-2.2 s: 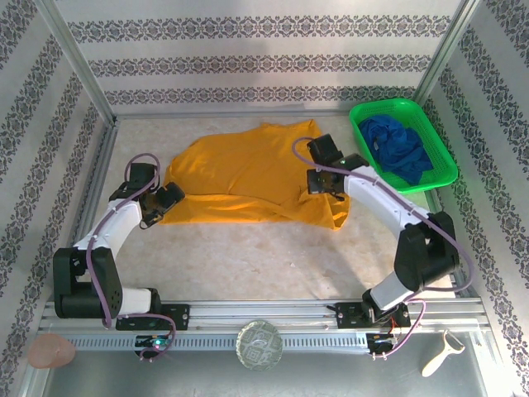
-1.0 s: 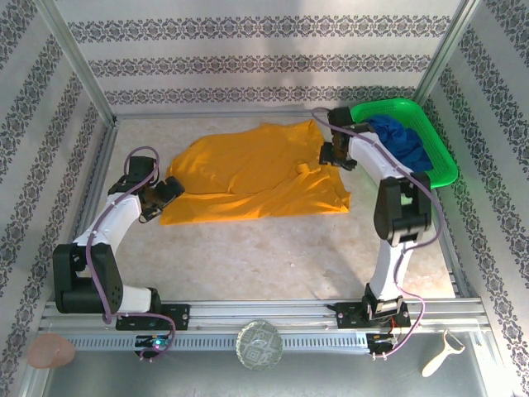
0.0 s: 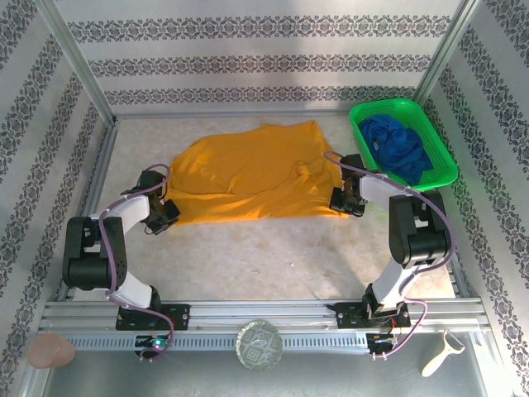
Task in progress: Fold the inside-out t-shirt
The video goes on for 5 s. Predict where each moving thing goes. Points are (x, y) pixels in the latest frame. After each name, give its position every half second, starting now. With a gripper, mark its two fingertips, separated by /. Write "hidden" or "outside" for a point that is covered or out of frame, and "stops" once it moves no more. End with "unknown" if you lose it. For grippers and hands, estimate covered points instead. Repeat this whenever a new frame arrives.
orange t-shirt: (257, 175) (260, 192) (262, 199) (262, 199) (262, 199) (264, 196) stops
robot's left gripper: (173, 223)/(174, 222) (168, 229)/(168, 229) (150, 234)/(172, 218) (168, 230)/(189, 216) (172, 231)/(193, 218) (173, 228)/(193, 215) (170, 231)/(191, 218) (173, 229)/(194, 215) stops
robot's right gripper: (341, 209)/(341, 209) (347, 234)/(347, 234) (327, 200)/(343, 202) (292, 188)/(305, 183) (305, 193)/(307, 192) (305, 174)/(305, 174) (309, 173)/(322, 175) (310, 172)/(321, 174) (314, 175)/(314, 175) (330, 166)/(330, 167) (342, 165)/(343, 165)

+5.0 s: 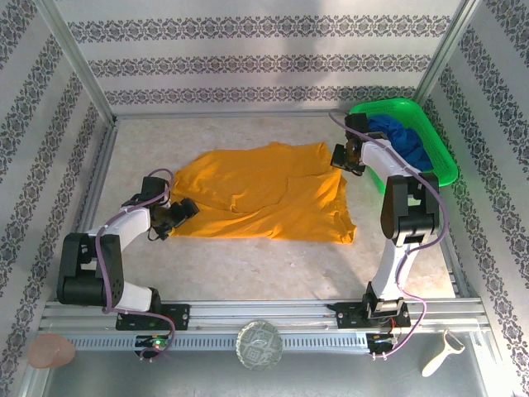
orange t-shirt: (264, 194) (263, 194) (263, 194) (264, 197) (268, 209) (270, 218) stops
robot's left gripper: (176, 229)/(195, 214) (170, 210)/(192, 194) (162, 228)/(185, 215) (166, 236)/(166, 236) (163, 239)/(163, 239) (150, 235)/(168, 219) (169, 185)/(181, 180) (180, 187)/(189, 186) (184, 185)/(184, 185) (171, 187)/(186, 176) (175, 162)/(194, 154)
robot's right gripper: (342, 165)/(343, 165) (342, 168)/(358, 175) (344, 229)/(363, 237) (348, 239)/(349, 239) (365, 251)/(365, 252) (360, 242)/(372, 255) (330, 196)/(341, 203) (324, 195)/(335, 202) (328, 196)/(337, 204) stops

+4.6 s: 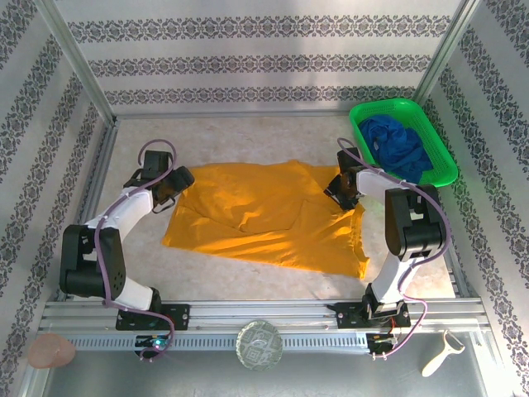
robot's left gripper: (170, 191)/(188, 179) (177, 163)/(196, 155) (194, 174)/(194, 174) (179, 164)/(196, 155) (176, 159)/(195, 150) (197, 177)/(197, 177) (184, 148)/(194, 142) (179, 147)/(190, 139) (182, 182)/(193, 176) (191, 173)/(191, 173) (182, 157)/(184, 155)

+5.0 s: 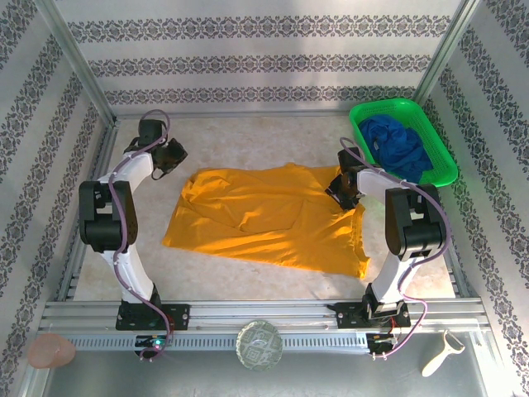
robot's left gripper: (182, 157)/(184, 156) (183, 176)/(190, 169) (190, 179)/(191, 177) (187, 162)/(187, 162) (185, 159)/(185, 159) (182, 159)/(182, 159) (176, 159)/(176, 159) (176, 159)/(176, 159) (178, 155)/(178, 155) (174, 154)/(174, 154) (170, 180)/(170, 180)
robot's right gripper: (333, 195)/(341, 204) (333, 195)/(341, 204) (333, 195)/(341, 204) (333, 195)/(341, 204) (328, 148)/(339, 156) (328, 149)/(344, 154) (326, 161)/(344, 164) (331, 168)/(331, 168) (342, 149)/(343, 149) (346, 167)/(347, 167) (344, 217)/(344, 218)

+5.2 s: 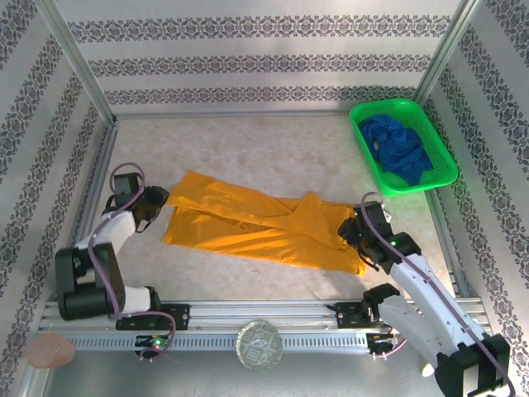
robot's left gripper: (162, 201)/(166, 195) (163, 188)/(174, 172) (191, 203)/(204, 189) stops
robot's right gripper: (346, 229)/(358, 238) (323, 198)/(338, 205) (315, 203)/(319, 204) (299, 234)/(309, 235) (324, 215)/(342, 223) (301, 218)/(311, 220) (325, 232)/(325, 232) (322, 249)/(333, 254) (291, 236)/(303, 238) (270, 219)/(280, 218) (309, 226)/(329, 228)

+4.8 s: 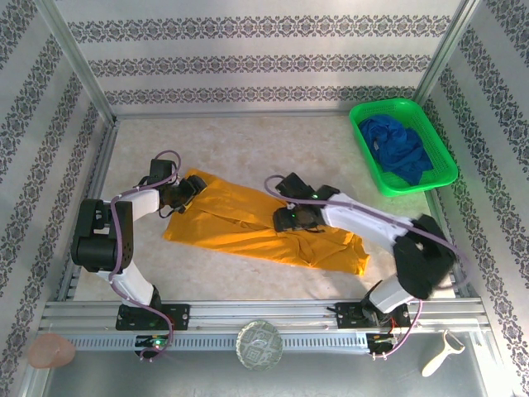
orange t-shirt: (266, 227) (265, 227) (265, 223) (252, 218) (246, 216) (246, 216) (248, 213) (276, 213) (260, 214) (244, 214) (232, 215)
robot's left gripper: (193, 202)/(205, 188) (193, 182)/(204, 168) (201, 197)/(212, 184) (177, 198)/(187, 184) (178, 191)/(189, 176) (180, 210)/(192, 196) (179, 206)/(191, 192) (207, 210)/(220, 199) (198, 204)/(214, 192) (184, 186)/(198, 172) (178, 187)/(192, 172)
robot's right gripper: (280, 224)/(298, 222) (343, 224)/(363, 236) (349, 227)/(351, 228) (324, 206)/(343, 216) (322, 203)/(343, 214) (316, 207)/(330, 213) (325, 202)/(326, 202) (344, 193)/(345, 193) (312, 187)/(312, 187) (262, 185)/(262, 185) (222, 190)/(223, 190)

